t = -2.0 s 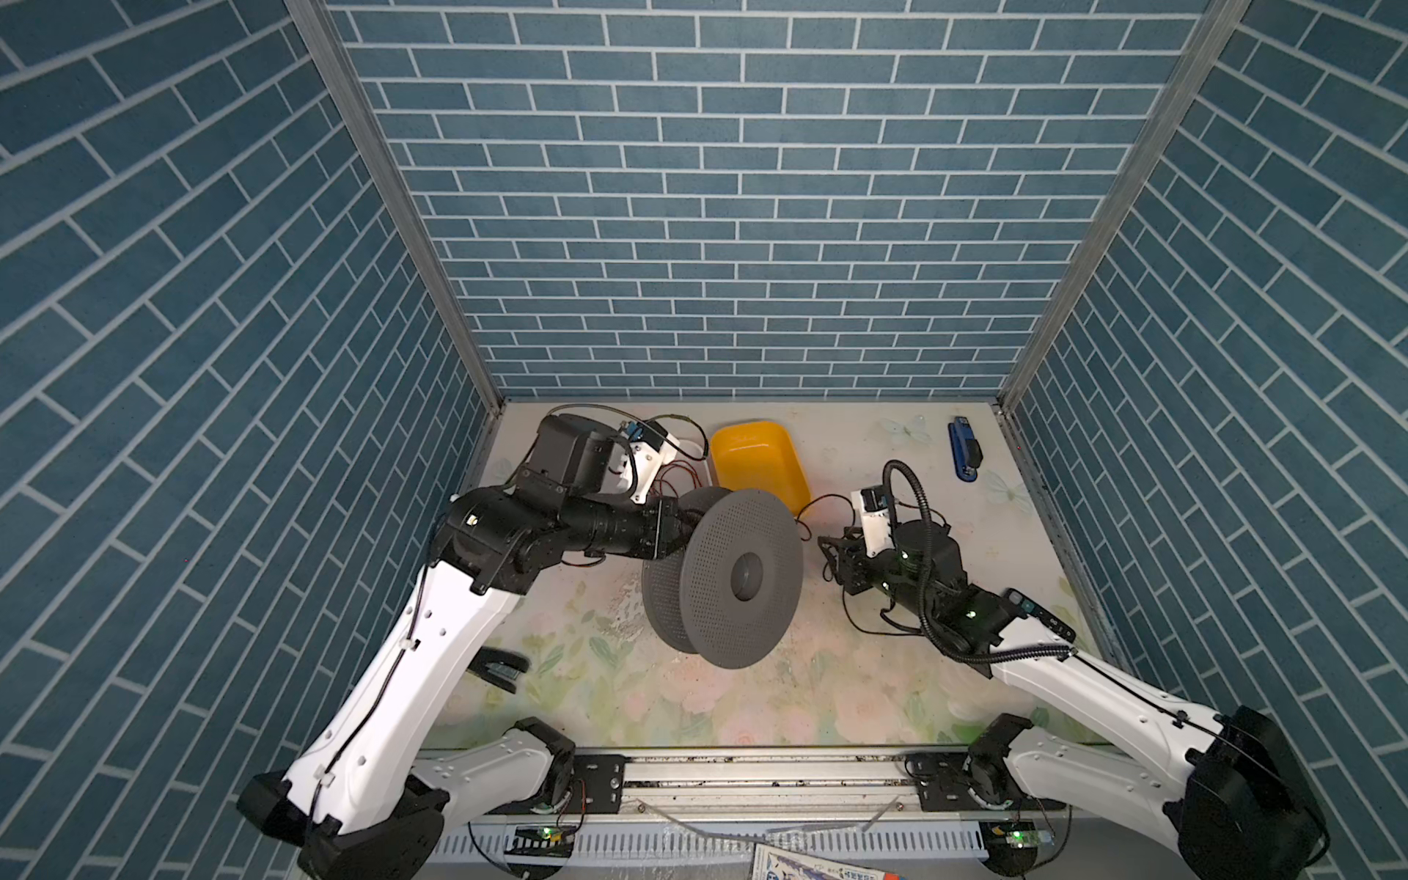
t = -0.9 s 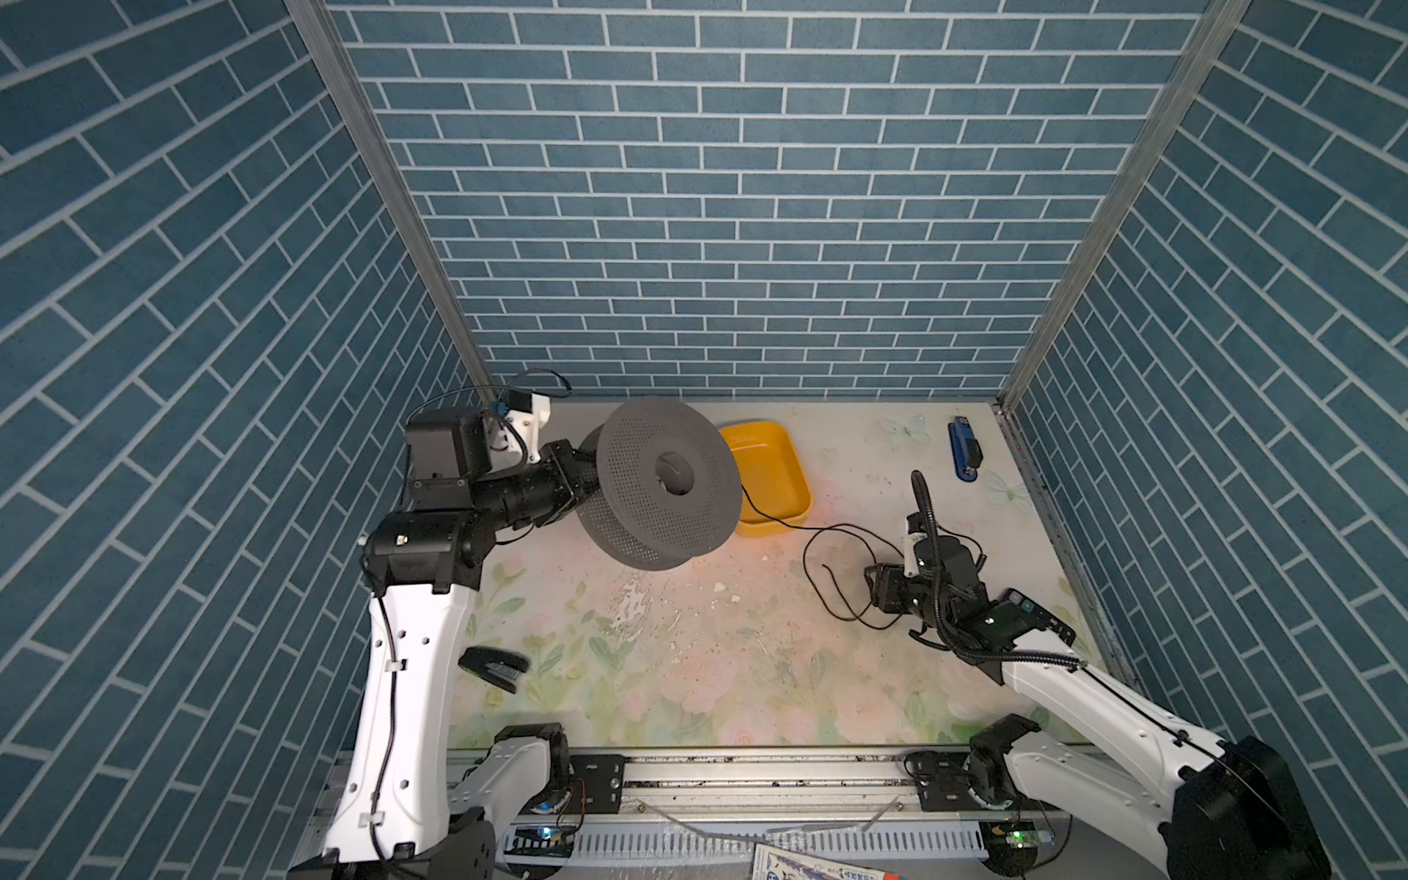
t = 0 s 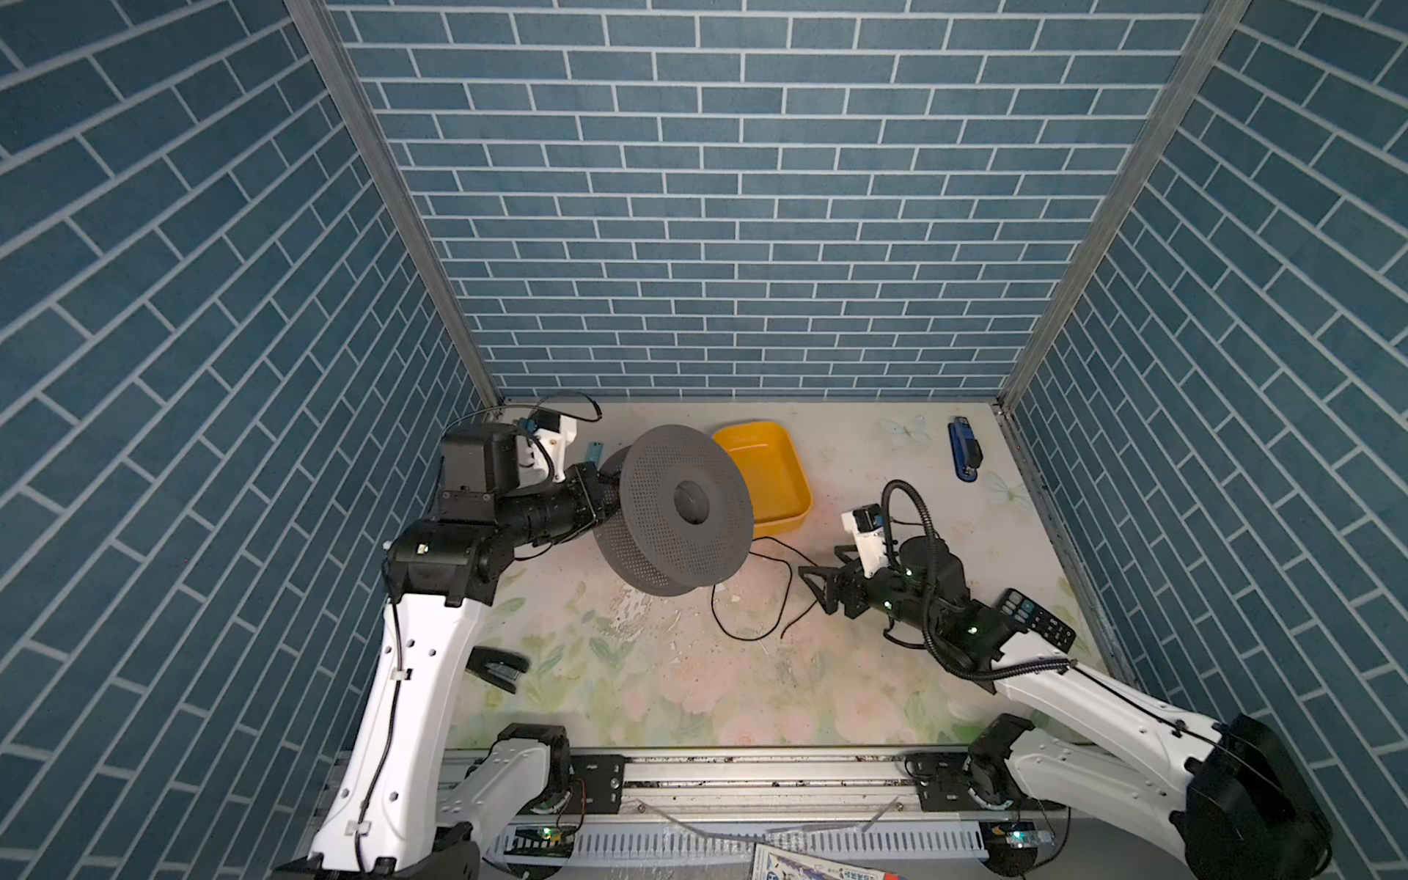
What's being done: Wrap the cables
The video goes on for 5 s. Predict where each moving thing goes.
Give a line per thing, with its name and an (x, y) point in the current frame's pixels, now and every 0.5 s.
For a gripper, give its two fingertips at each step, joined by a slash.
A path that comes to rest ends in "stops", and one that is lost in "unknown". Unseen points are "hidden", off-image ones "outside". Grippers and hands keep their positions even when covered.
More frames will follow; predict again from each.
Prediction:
grey perforated spool: (673, 510) (673, 506) (673, 504) (658, 506) (658, 525) (669, 548) (684, 561) (686, 572) (684, 594) (683, 608) (687, 609)
robot's left gripper: (633, 488)/(635, 487) (632, 486)/(634, 484) (632, 484)/(634, 483) (617, 486)/(619, 485) (620, 504)/(623, 503) (645, 524)/(648, 524) (667, 529)/(670, 529) (671, 538)/(675, 538) (671, 556)/(674, 557) stops
robot's right gripper: (800, 570)/(833, 552) (737, 591)/(760, 568) (700, 561)/(713, 548) (714, 578)/(715, 577) (706, 630)/(707, 629) (714, 625)/(715, 624) (725, 603)/(727, 602) (719, 579)/(722, 576) (726, 554)/(731, 550) (734, 544)/(740, 539) (759, 529)/(763, 526)

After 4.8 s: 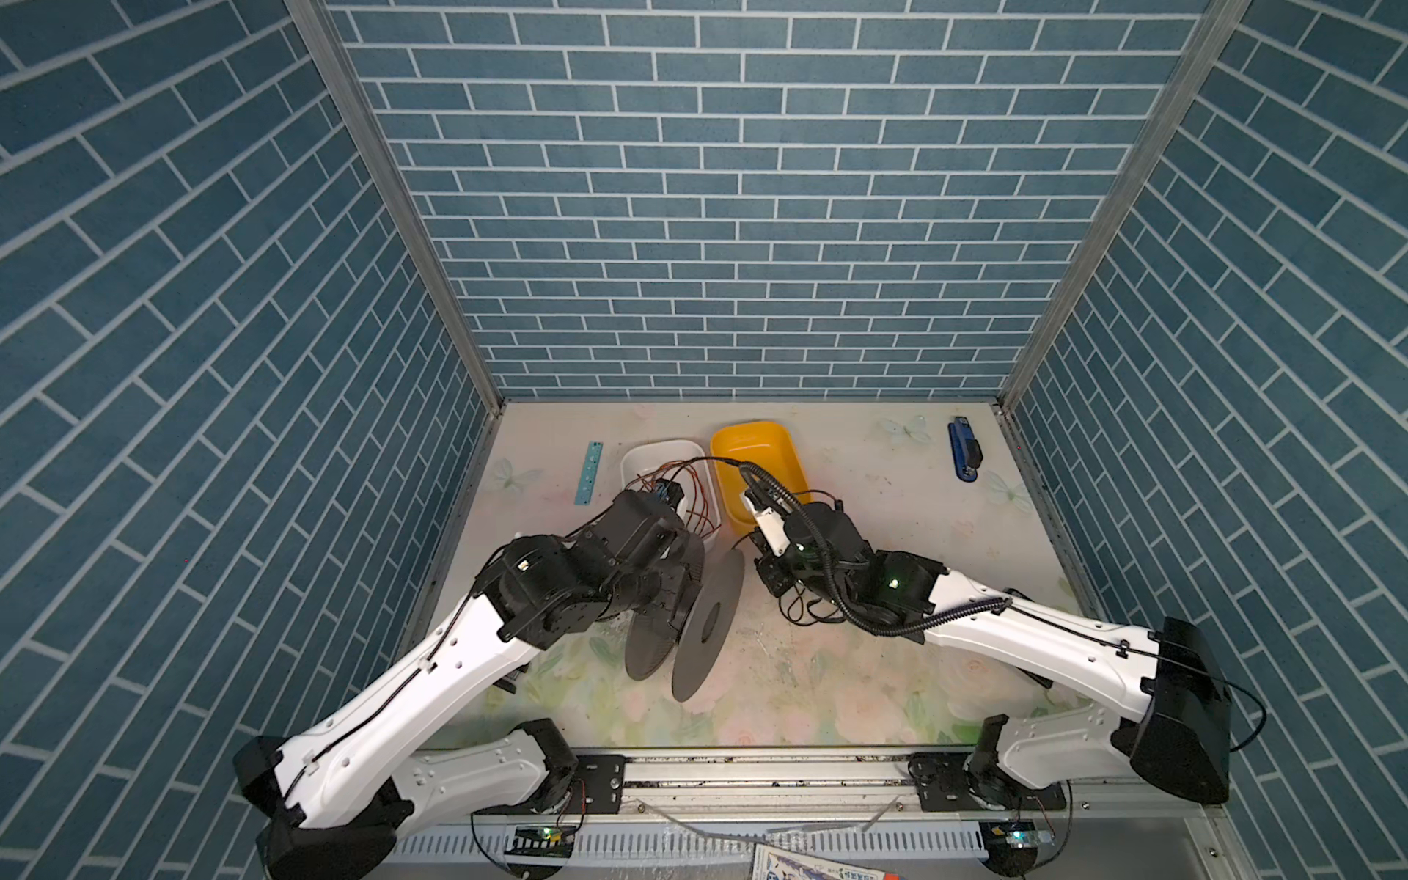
grey perforated spool: (684, 616) (691, 598) (718, 567) (723, 548) (715, 524) (695, 499) (681, 507) (682, 522) (688, 544) (685, 570) (686, 591)
thin black cable: (777, 585) (770, 583) (761, 587) (755, 597) (751, 605) (738, 613) (716, 626) (707, 623) (716, 612) (726, 593) (741, 560)
robot's left gripper: (671, 574)/(674, 575) (671, 551)/(674, 552) (695, 516)/(699, 516) (695, 509)/(698, 509) (682, 481)/(685, 481) (659, 473)/(662, 472) (638, 489)/(641, 488) (651, 502)/(655, 502) (670, 510)/(673, 510) (666, 537)/(669, 537) (674, 551)/(677, 552)
robot's right gripper: (752, 534)/(757, 530) (770, 551)/(785, 541) (779, 580)/(808, 557) (789, 569)/(802, 558) (790, 567)/(790, 566) (764, 592)/(765, 591) (720, 611)/(721, 609) (719, 589)/(720, 587) (727, 570)/(729, 568) (739, 535)/(744, 530) (752, 518)/(758, 513)

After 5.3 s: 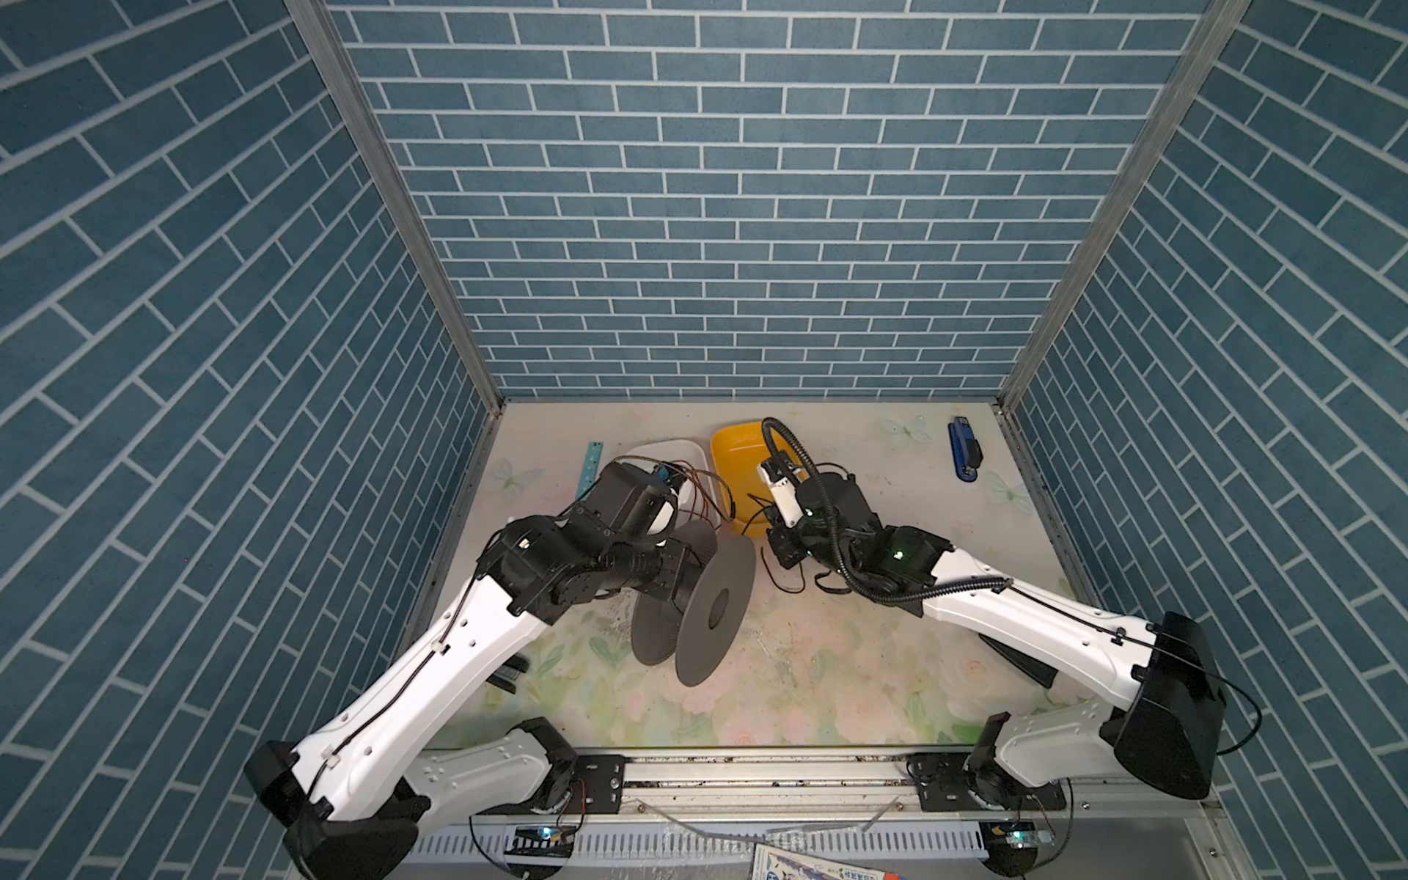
grey perforated spool: (693, 603) (728, 579) (744, 539) (726, 514) (719, 512) (723, 515) (718, 512) (697, 505) (692, 507) (718, 510) (730, 510)
thin black cable: (755, 548) (772, 561) (794, 583) (781, 566) (769, 556) (768, 549) (787, 542) (828, 527) (783, 535) (801, 561) (803, 559)
robot's left gripper: (680, 560)/(683, 561) (709, 528)/(712, 529) (715, 491)/(718, 492) (690, 471)/(693, 472) (685, 476)/(688, 476) (691, 477)/(694, 477) (685, 479)/(688, 480) (660, 472)/(663, 472) (654, 474)/(658, 474) (682, 473)/(685, 473) (693, 471)/(696, 471)
robot's right gripper: (765, 512)/(773, 507) (779, 557)/(805, 539) (804, 579)/(834, 556) (828, 568)/(858, 552) (822, 565)/(854, 546) (788, 539)/(824, 519) (813, 508)/(853, 500) (893, 524)/(931, 536) (943, 540)/(979, 560) (883, 553)/(919, 556) (811, 578)/(840, 559)

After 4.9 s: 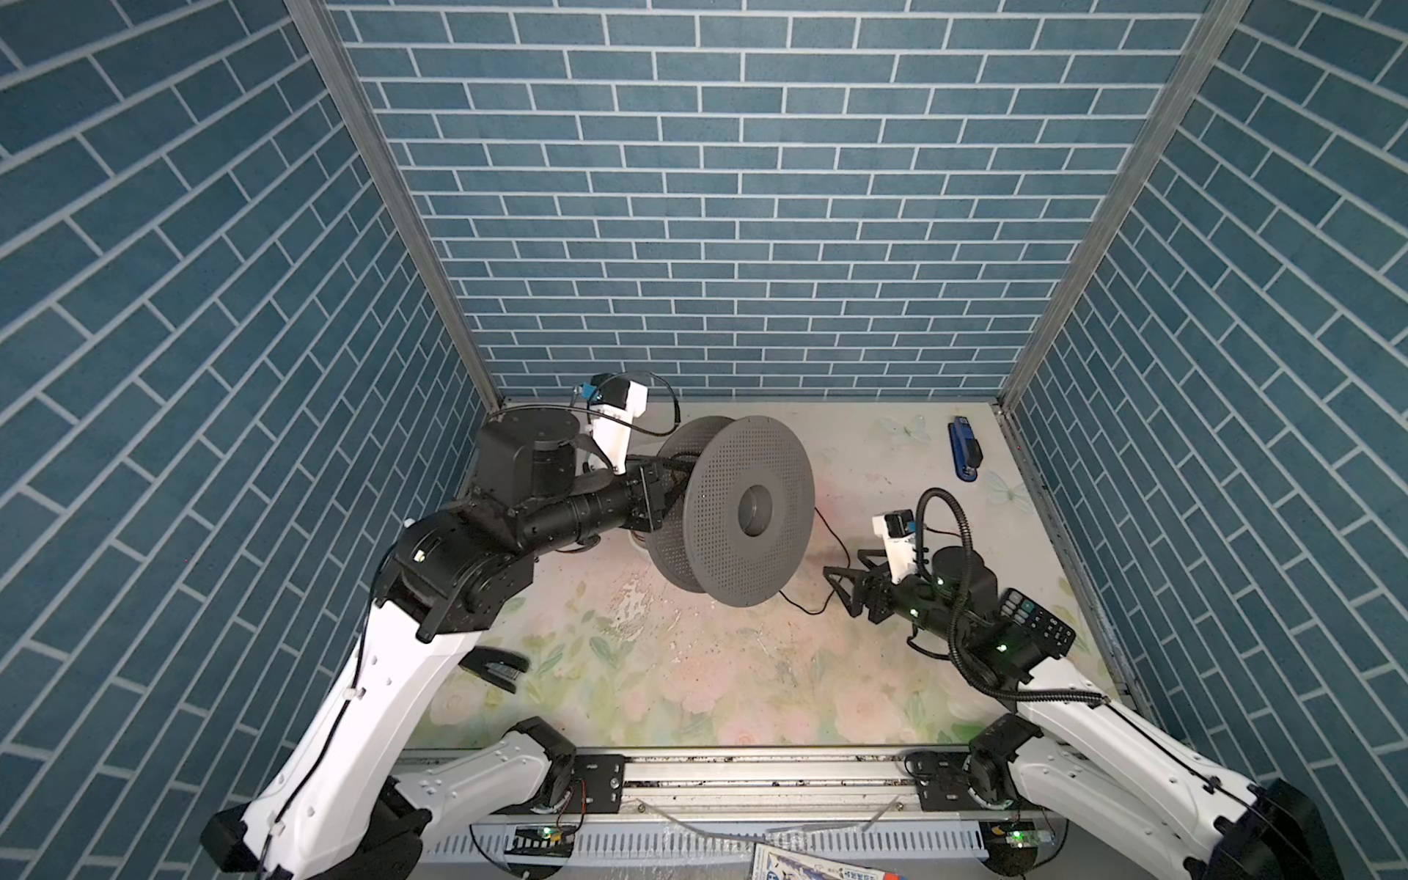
grey perforated spool: (728, 510) (733, 510) (727, 507) (709, 498) (686, 502) (666, 521) (672, 554) (691, 581) (707, 592) (716, 591) (735, 565)
thin black cable: (803, 559) (802, 560) (799, 563) (794, 570) (779, 587) (749, 604) (735, 605) (741, 587) (756, 569) (771, 568) (775, 595)
robot's left gripper: (692, 471)/(695, 471) (697, 471)/(699, 472) (697, 473)/(700, 473) (676, 466)/(679, 465) (651, 476)/(654, 475) (628, 500)/(632, 499) (647, 531)/(650, 531) (671, 550)/(674, 550) (690, 565)/(694, 566) (693, 552)/(696, 552) (707, 523)/(710, 523)
robot's right gripper: (824, 571)/(856, 556) (776, 599)/(800, 572) (765, 594)/(775, 581) (776, 587)/(778, 586) (764, 615)/(765, 614) (717, 635)/(718, 634) (695, 609)/(696, 608) (730, 541)/(731, 539) (763, 510)/(769, 507) (793, 524)/(798, 521) (793, 569)/(805, 561)

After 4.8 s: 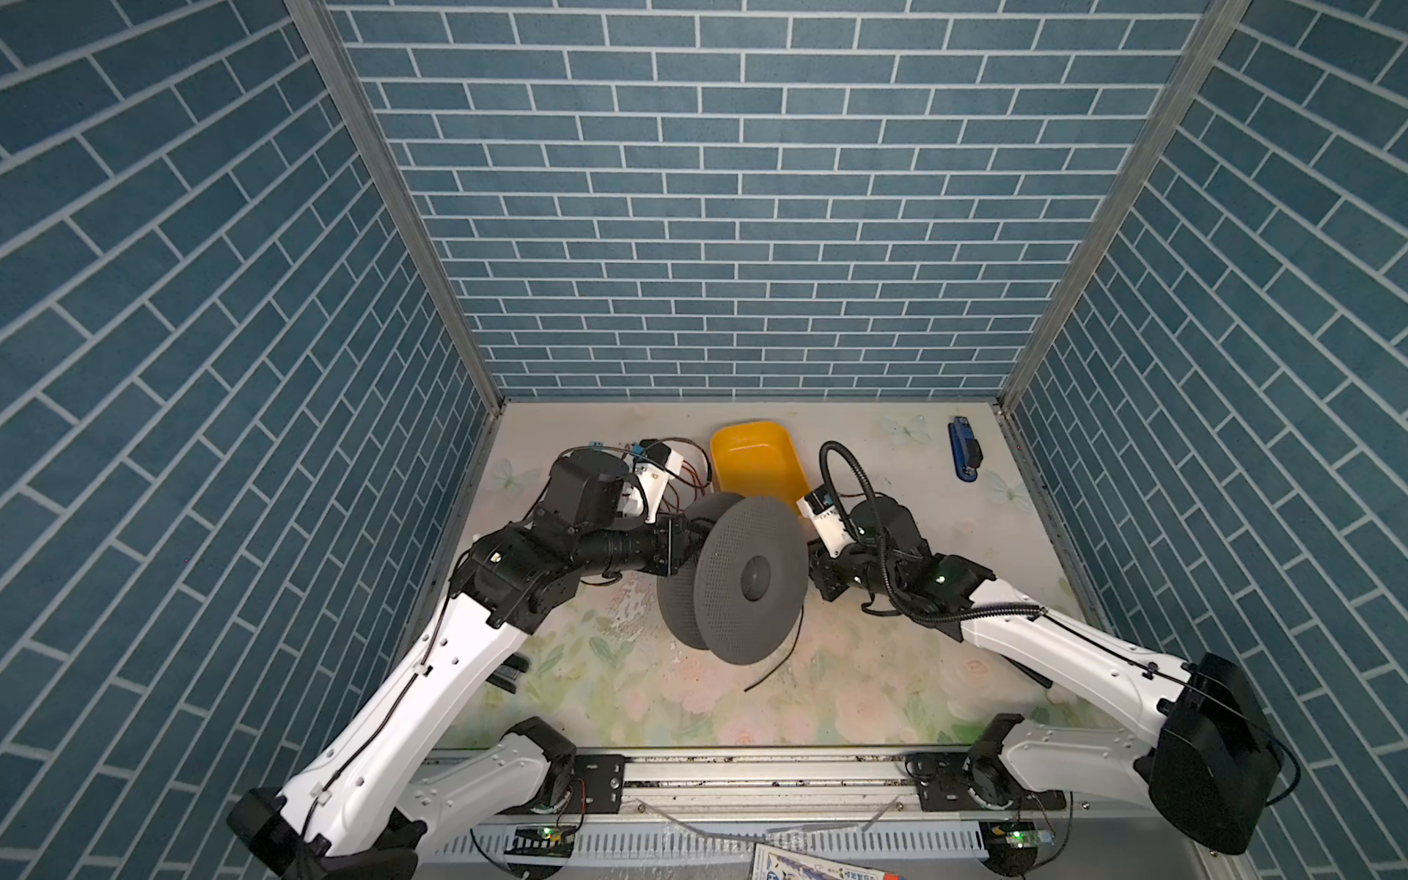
grey perforated spool: (733, 576) (739, 548) (741, 528) (737, 518) (732, 509) (729, 506) (702, 495) (688, 505) (694, 532) (708, 570) (717, 594)
thin black cable: (777, 601) (772, 587) (785, 592) (777, 586) (768, 580) (764, 577) (749, 566) (709, 572) (694, 574) (697, 574) (724, 557)
robot's left gripper: (706, 535)/(708, 535) (707, 509)/(709, 509) (706, 492)/(709, 492) (695, 483)/(698, 483) (689, 478)/(691, 478) (688, 477)/(691, 477) (666, 471)/(668, 471) (655, 480)/(658, 479) (663, 513)/(665, 513) (687, 542)/(689, 542) (703, 559)/(706, 560)
robot's right gripper: (793, 556)/(802, 549) (794, 580)/(812, 567) (785, 589)/(808, 574) (780, 588)/(786, 585) (775, 596)/(792, 587) (759, 617)/(768, 613) (753, 625)/(754, 624) (717, 631)/(718, 630) (718, 627)/(719, 625) (716, 585)/(717, 584) (754, 539)/(755, 538)

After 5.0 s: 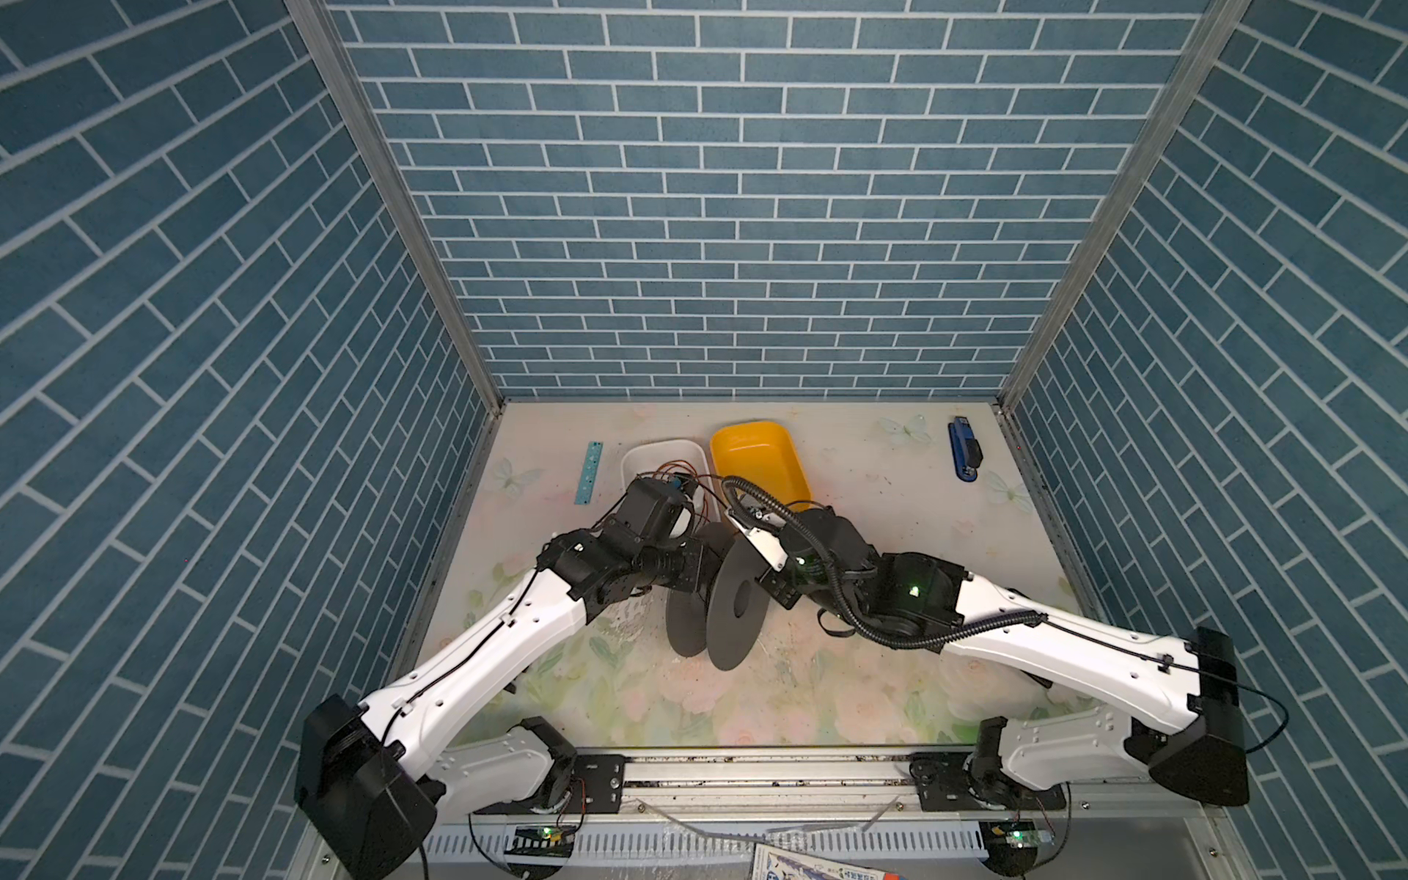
grey perforated spool: (717, 594) (739, 605) (758, 586) (755, 532) (759, 506) (757, 494) (757, 493) (752, 509) (746, 537) (749, 553) (759, 557)
thin black cable: (724, 557) (753, 546) (774, 552) (770, 532) (770, 510) (768, 500) (764, 498) (756, 512) (748, 539) (750, 555) (759, 559)
robot's left gripper: (703, 559)/(706, 560) (727, 564)/(729, 565) (740, 548)/(741, 548) (721, 503)/(722, 502) (719, 484)/(720, 483) (716, 480)/(717, 478) (716, 480)/(716, 479) (717, 485)/(717, 483) (708, 530)/(708, 529) (713, 540)/(714, 538) (726, 545)/(727, 543)
robot's right gripper: (754, 539)/(755, 538) (793, 522)/(794, 521) (815, 526)/(816, 525) (801, 529)/(801, 528) (797, 514)/(799, 515) (796, 517)/(797, 517) (808, 516)/(811, 517) (824, 526)/(841, 529) (829, 535)/(846, 538) (808, 545)/(820, 550) (797, 532)/(802, 537)

